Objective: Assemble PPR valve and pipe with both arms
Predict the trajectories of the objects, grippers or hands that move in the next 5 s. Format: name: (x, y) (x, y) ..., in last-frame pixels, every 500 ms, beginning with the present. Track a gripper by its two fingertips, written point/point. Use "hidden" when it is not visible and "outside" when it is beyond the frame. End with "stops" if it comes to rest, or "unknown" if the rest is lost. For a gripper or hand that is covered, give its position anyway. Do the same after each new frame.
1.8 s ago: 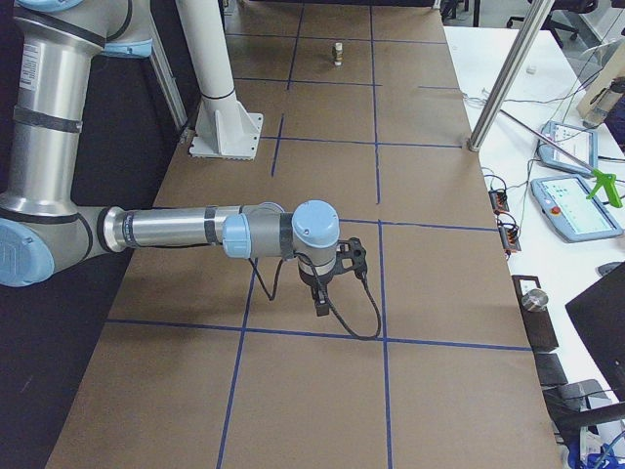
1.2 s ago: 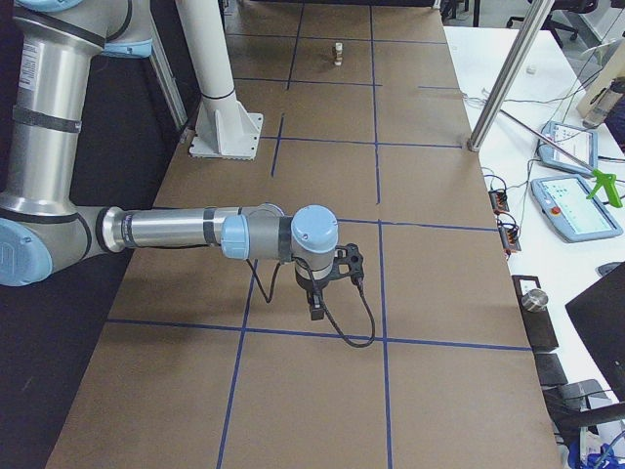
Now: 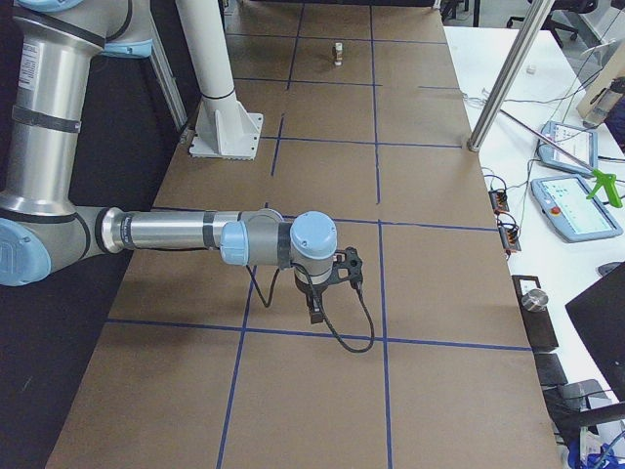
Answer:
white and brass PPR valve: (338, 54) (338, 54) (338, 54) (338, 54) (338, 54) (338, 54) (342, 54) (353, 61) (340, 94) (337, 120) (337, 130)
robot's left gripper: (338, 5)/(335, 11) (337, 27)/(337, 34) (337, 45)/(338, 53) (336, 48)/(337, 57) (335, 49)/(336, 57) (335, 51)/(335, 57) (338, 51)/(338, 55) (349, 58)/(349, 61) (337, 88)/(337, 91) (337, 118)/(337, 123) (334, 126)/(334, 132)
robot's right gripper: (309, 282)/(315, 316) (312, 279)/(318, 313) (313, 277)/(319, 311) (312, 277)/(319, 310) (311, 275)/(318, 308) (312, 274)/(319, 306) (312, 274)/(319, 306) (313, 272)/(321, 304) stops

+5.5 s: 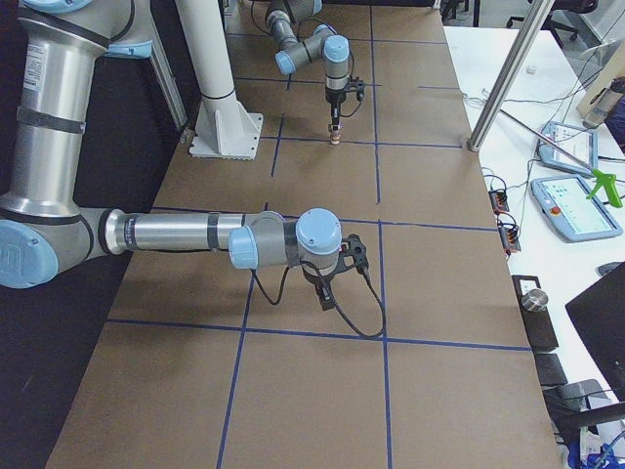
short metal pipe fitting: hidden hidden hidden hidden hidden (326, 267) (326, 267) (326, 267) (329, 230) (331, 171) (332, 128)
robot's left gripper: (333, 128)/(333, 133) (333, 126)/(333, 133) (334, 119)/(334, 133) (332, 104)/(332, 116) (329, 94)/(331, 104) (329, 92)/(331, 101) (329, 91)/(331, 101) (329, 91)/(330, 100) (327, 87)/(329, 96) (324, 80)/(325, 88) (323, 78)/(324, 87)
robot's right gripper: (315, 269)/(325, 301) (315, 269)/(325, 301) (318, 264)/(325, 296) (322, 243)/(326, 271) (323, 246)/(327, 271) (324, 253)/(328, 278) (327, 256)/(331, 278) (327, 265)/(328, 272) (330, 228)/(330, 236) (338, 157)/(336, 164) (336, 115)/(333, 120)

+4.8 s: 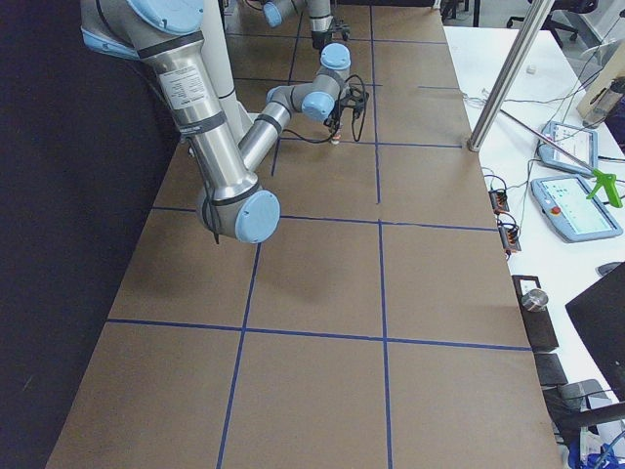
short metal pipe fitting: (332, 130) (333, 125) (335, 120) (336, 117) (336, 117) (336, 117) (336, 117) hidden hidden hidden hidden
robot's left gripper: (323, 78)/(324, 87) (322, 79)/(324, 88) (321, 79)/(323, 89) (321, 79)/(323, 89) (321, 79)/(323, 89) (321, 79)/(323, 89) (321, 79)/(323, 89) (324, 73)/(323, 83) (334, 53)/(329, 64) (344, 22)/(337, 31) (344, 2)/(336, 9)
robot's right gripper: (337, 123)/(334, 128) (337, 111)/(333, 115) (338, 113)/(335, 117) (340, 116)/(336, 120) (340, 116)/(336, 121) (340, 115)/(335, 121) (343, 105)/(332, 119) (338, 119)/(328, 138) (344, 164)/(338, 186) (345, 223)/(347, 250) (333, 287)/(340, 321)

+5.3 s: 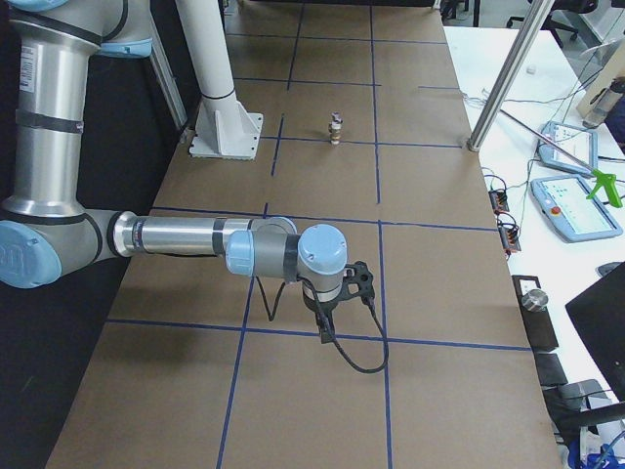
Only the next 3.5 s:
robot's right gripper: (319, 299)/(326, 334) (314, 294)/(320, 328) (318, 288)/(324, 321) (320, 283)/(326, 316) (320, 282)/(327, 315) (320, 283)/(327, 315) (319, 285)/(325, 317) (315, 286)/(320, 319)

